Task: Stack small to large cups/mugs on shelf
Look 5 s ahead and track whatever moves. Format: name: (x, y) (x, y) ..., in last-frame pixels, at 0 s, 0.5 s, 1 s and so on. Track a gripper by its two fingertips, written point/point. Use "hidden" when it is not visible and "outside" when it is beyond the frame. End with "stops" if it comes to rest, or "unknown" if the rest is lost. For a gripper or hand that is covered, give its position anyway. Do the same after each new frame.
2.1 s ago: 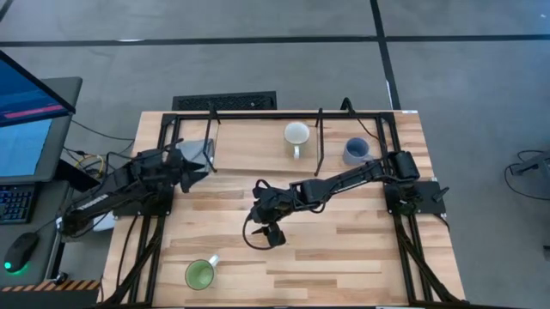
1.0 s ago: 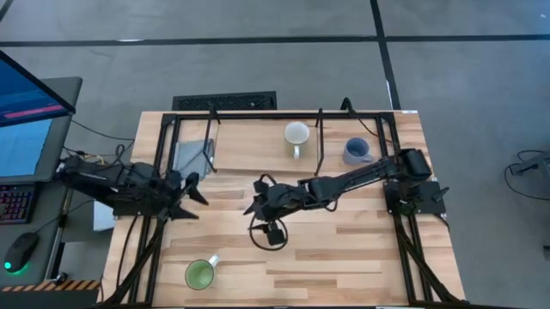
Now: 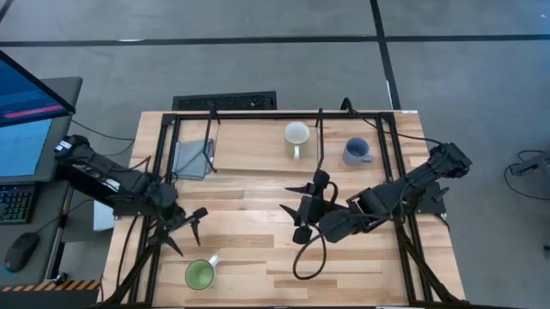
robot's left gripper: (199, 247)/(184, 256) (212, 243)/(198, 252) (209, 245)/(194, 251) (213, 247)/(197, 251) (215, 252)/(199, 253) (221, 254)/(205, 254) (238, 252)/(222, 255) (234, 255)/(218, 256) (228, 258)/(213, 259) (229, 253)/(214, 255) (218, 258)/(203, 258)
robot's right gripper: (281, 204)/(286, 187) (276, 210)/(282, 192) (276, 210)/(281, 193) (276, 210)/(282, 193) (278, 211)/(283, 194) (278, 214)/(283, 197) (280, 216)/(284, 199) (281, 214)/(285, 197) (279, 210)/(285, 194) (278, 205)/(284, 189) (278, 204)/(285, 189)

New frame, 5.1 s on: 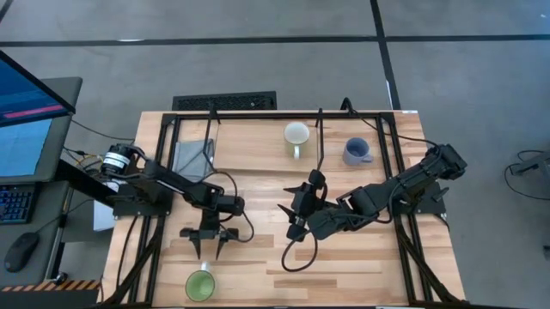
white mug with green interior: (201, 284) (201, 285) (201, 286) (201, 286) (202, 286) (202, 287) (205, 286) (209, 285) (211, 285) (215, 284) (235, 274)
robot's left gripper: (217, 260)/(201, 260) (216, 270)/(200, 269) (217, 274)/(201, 273) (216, 274)/(200, 273) (216, 274)/(200, 273) (215, 273)/(205, 273) (215, 272)/(207, 272) (214, 271)/(210, 271) (214, 271)/(210, 271) (216, 271)/(213, 271) (234, 261)/(231, 262)

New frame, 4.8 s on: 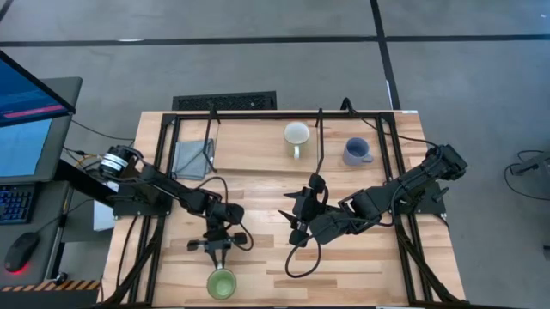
white mug with green interior: (222, 282) (254, 263) (271, 237) (280, 204) (279, 173) (269, 153) (262, 144) (267, 144) (270, 141) (264, 139) (263, 139)
robot's left gripper: (223, 268)/(220, 268) (249, 250)/(246, 252) (264, 229)/(263, 232) (268, 202)/(268, 205) (266, 174)/(267, 177) (260, 159)/(261, 161) (253, 153)/(255, 154) (262, 153)/(264, 154) (264, 150)/(266, 151) (260, 150)/(262, 151) (259, 150)/(262, 151)
robot's right gripper: (279, 211)/(285, 194) (280, 214)/(285, 197) (295, 194)/(303, 179) (335, 174)/(346, 161) (357, 162)/(368, 150) (362, 160)/(372, 148) (362, 168)/(370, 154) (362, 173)/(369, 159) (363, 177)/(369, 163) stops

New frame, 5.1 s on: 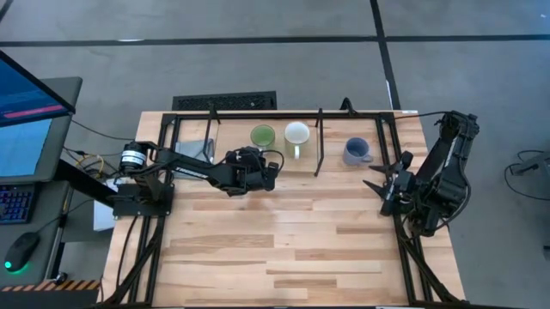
robot's left gripper: (259, 150)/(262, 151) (259, 151)/(264, 152) (261, 152)/(264, 153) (262, 153)/(266, 154) (262, 154)/(267, 155) (260, 153)/(269, 156) (259, 153)/(271, 157) (257, 158)/(270, 163) (261, 185)/(272, 192) (256, 210)/(264, 222) (254, 216)/(257, 230)

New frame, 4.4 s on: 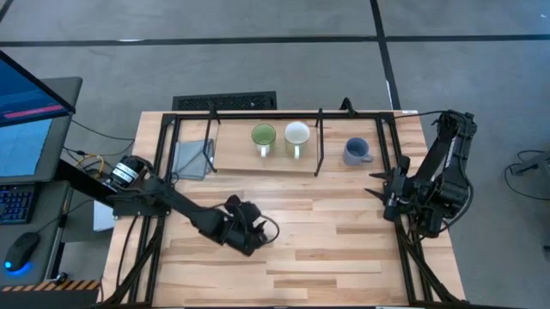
robot's left gripper: (258, 209)/(266, 221) (254, 217)/(257, 231) (247, 209)/(250, 223) (237, 204)/(238, 219) (231, 193)/(231, 208) (227, 177)/(228, 192) (215, 155)/(220, 169) (201, 136)/(211, 147) (187, 123)/(199, 131) (178, 123)/(190, 129) (179, 123)/(191, 129)
robot's right gripper: (365, 189)/(369, 174) (363, 189)/(368, 175) (362, 185)/(368, 170) (361, 178)/(368, 164) (368, 172)/(377, 161) (373, 164)/(382, 154) (373, 162)/(383, 153) (373, 162)/(383, 153) (373, 162)/(383, 153) (373, 162)/(383, 153) (375, 167)/(385, 159)

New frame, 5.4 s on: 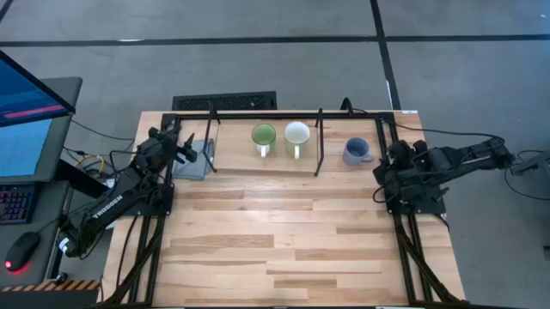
robot's right gripper: (379, 160)/(390, 153) (381, 159)/(392, 151) (377, 155)/(388, 147) (371, 160)/(379, 150) (366, 161)/(373, 152) (363, 160)/(371, 151) (360, 157)/(368, 148) (361, 155)/(370, 147) (362, 158)/(371, 150) (362, 155)/(368, 150) (364, 154)/(366, 152)

